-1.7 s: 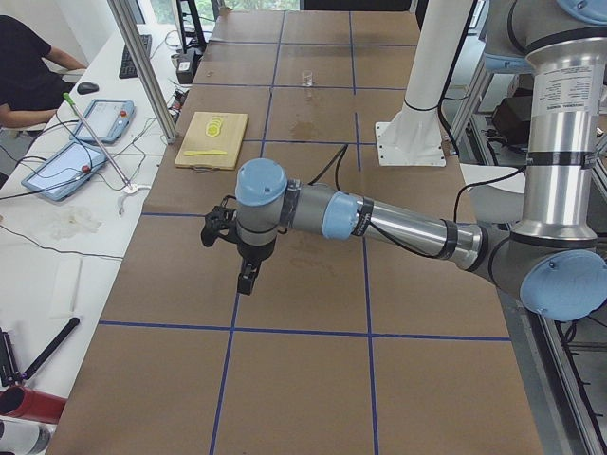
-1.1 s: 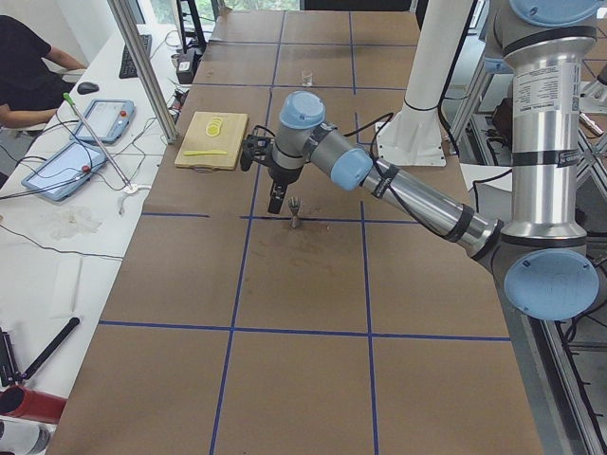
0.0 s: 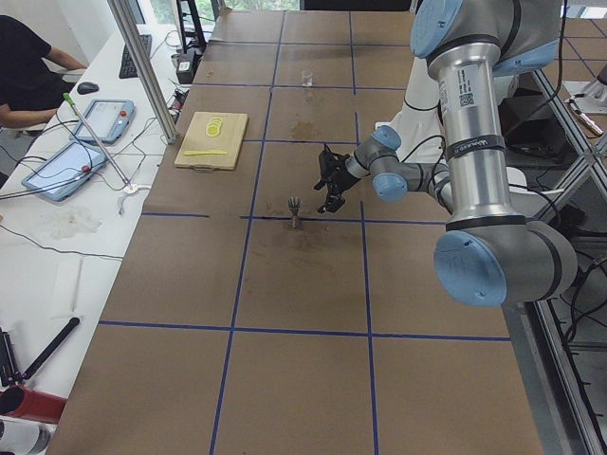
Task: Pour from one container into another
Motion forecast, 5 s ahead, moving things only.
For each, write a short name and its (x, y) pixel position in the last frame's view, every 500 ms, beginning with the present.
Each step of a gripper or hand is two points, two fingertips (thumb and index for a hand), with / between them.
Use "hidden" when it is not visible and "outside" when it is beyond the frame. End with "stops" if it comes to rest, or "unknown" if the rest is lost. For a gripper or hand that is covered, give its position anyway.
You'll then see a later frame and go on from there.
steel jigger: (294, 212) (294, 212) (294, 212) (294, 212) (294, 212) (294, 212) (294, 212) (294, 212) (294, 186) (295, 158) (295, 130)
robot's left gripper: (318, 211)/(315, 190) (306, 213)/(301, 193) (296, 219)/(292, 201) (292, 224)/(287, 205) (291, 227)/(286, 209) (290, 226)/(286, 212) (288, 226)/(286, 216) (289, 224)/(287, 218) (289, 206)/(288, 201) (288, 165)/(288, 160) (289, 134)/(291, 131)

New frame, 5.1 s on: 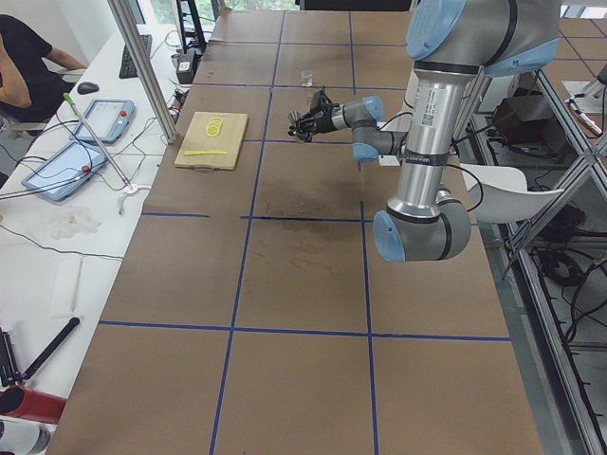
person's hand: (80, 68)/(86, 67) (84, 73)/(91, 75) (88, 79)/(96, 82) (90, 82)/(99, 87) (91, 82)/(100, 87) (91, 82)/(100, 88) (91, 82)/(100, 88) (90, 81)/(99, 87) (86, 76)/(94, 79) (82, 71)/(89, 72) (80, 68)/(86, 67)
robot's right gripper: (298, 8)/(299, 3) (299, 39)/(302, 32) (308, 61)/(310, 53) (313, 69)/(313, 60) (310, 77)/(310, 66) (309, 80)/(309, 69) (308, 86)/(308, 75) stops

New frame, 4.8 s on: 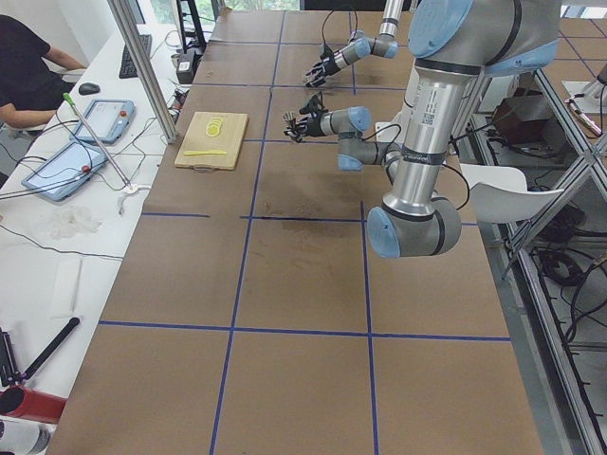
steel jigger: (290, 125) (290, 125) (290, 125) (289, 124) (295, 122) (302, 120) (307, 120) (307, 121) (307, 116) stops
small clear glass cup: (307, 79) (306, 77) (305, 75) (305, 73) (302, 76) (299, 79) (297, 80) (296, 76) (291, 71) (291, 75) (291, 78)
robot's left gripper: (286, 133)/(288, 130) (285, 133)/(288, 130) (285, 132)/(288, 129) (285, 132)/(288, 128) (290, 130)/(293, 127) (296, 124)/(300, 122) (302, 123)/(305, 121) (302, 126)/(306, 124) (303, 121)/(306, 118) stops
robot's right gripper: (306, 87)/(307, 78) (306, 87)/(306, 79) (306, 86)/(306, 80) (303, 81)/(303, 75) (301, 78)/(300, 72) (298, 85)/(294, 78) (298, 91)/(292, 84) (298, 83)/(291, 76) (293, 79)/(286, 70) (292, 84)/(285, 76) (292, 90)/(285, 80)

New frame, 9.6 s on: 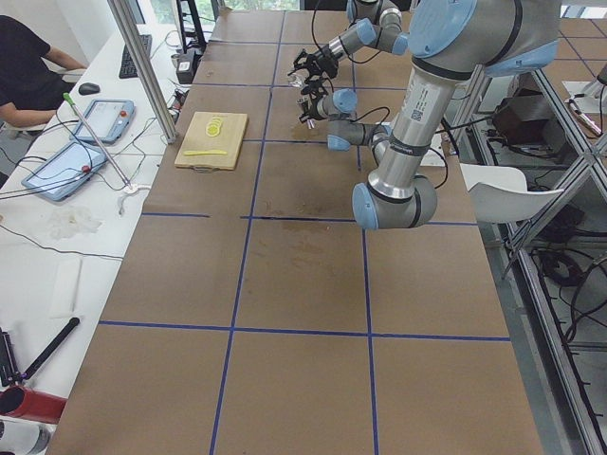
steel jigger: (307, 114) (306, 114) (306, 114) (305, 114) (304, 114) (301, 113) (299, 113) (289, 113) (282, 129) (276, 154) (275, 174)
small clear glass cup: (295, 80) (295, 80) (296, 79) (297, 78) (297, 75) (293, 68) (290, 61) (286, 51) (287, 48) (291, 48) (293, 49)
robot's left gripper: (302, 118)/(305, 115) (302, 117)/(305, 115) (302, 118)/(305, 115) (301, 118)/(304, 115) (299, 117)/(303, 115) (298, 116)/(302, 114) (296, 115)/(299, 113) (286, 115)/(289, 113) (275, 129)/(279, 126) (272, 158)/(274, 154) (263, 186)/(264, 181)
robot's right gripper: (295, 86)/(288, 76) (295, 86)/(288, 76) (296, 86)/(289, 77) (297, 84)/(290, 74) (298, 84)/(291, 73) (296, 81)/(290, 70) (290, 69)/(286, 58) (286, 59)/(283, 51) (286, 55)/(285, 48) (291, 55)/(293, 51) (290, 56)/(293, 51)

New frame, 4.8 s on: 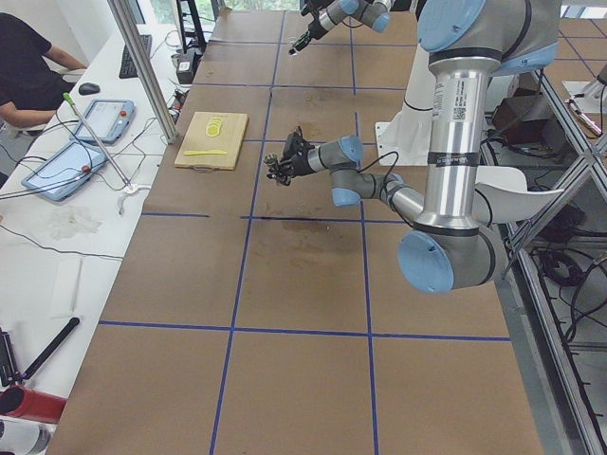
steel jigger: (273, 169) (277, 182) (281, 196) (285, 204) (288, 206) (291, 208) (292, 210) stops
small clear glass cup: (293, 48) (293, 49) (294, 50) (295, 51) (298, 52) (301, 53) (302, 54) stops
robot's left gripper: (268, 177)/(270, 173) (260, 194)/(260, 189) (271, 203)/(271, 199) (278, 211)/(279, 206) (283, 211)/(284, 207) (284, 213)/(285, 208) (284, 218)/(285, 213) (284, 220)/(285, 215) (285, 222)/(285, 215) (289, 225)/(290, 207) (297, 230)/(299, 210)
robot's right gripper: (291, 55)/(293, 50) (290, 57)/(292, 52) (290, 57)/(293, 52) (291, 58)/(293, 54) (293, 60)/(295, 56) (298, 61)/(299, 56) stops

